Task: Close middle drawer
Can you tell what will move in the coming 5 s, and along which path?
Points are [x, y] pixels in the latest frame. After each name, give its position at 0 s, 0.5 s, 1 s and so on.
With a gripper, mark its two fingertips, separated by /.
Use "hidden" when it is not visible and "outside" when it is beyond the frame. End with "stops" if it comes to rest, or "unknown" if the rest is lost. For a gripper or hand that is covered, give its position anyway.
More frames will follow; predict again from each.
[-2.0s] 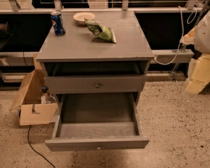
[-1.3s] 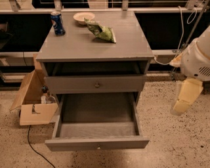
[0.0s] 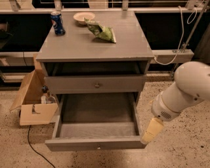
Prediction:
robot gripper: [143, 142]/[151, 103] [138, 153]/[147, 119] [136, 157]/[143, 133] [136, 156]/[139, 141] [135, 152]/[137, 145] [134, 149]/[135, 146] [132, 147]/[134, 145] [130, 145]/[131, 143] [132, 147]/[132, 145] [132, 149]/[132, 146] [129, 149]/[129, 147]

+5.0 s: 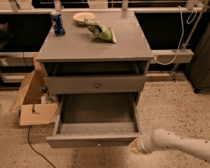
gray wooden drawer with knob: [98, 118] [98, 118] [98, 117] [98, 116] [98, 115] [98, 112] [98, 110] [98, 106] [98, 104] [98, 102] [98, 99]
robot gripper: [129, 149]/[129, 147] [127, 146]/[127, 144] [125, 145]/[125, 142] [125, 143]/[125, 141] [124, 142]/[124, 139] [122, 139]/[122, 136] [120, 134]/[120, 132] [118, 131]/[119, 128] [116, 126]/[116, 124] [114, 122]/[114, 120] [113, 117]/[113, 115]

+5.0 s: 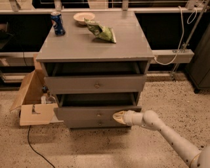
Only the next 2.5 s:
gray wooden drawer with knob: [98, 99] [98, 98] [98, 97] [98, 95] [98, 94] [98, 94]
robot gripper: [113, 117]/[113, 115] [112, 116]/[112, 114] [112, 115]/[112, 113] [111, 111]/[111, 109] [111, 109]/[111, 107] [112, 109]/[112, 107]

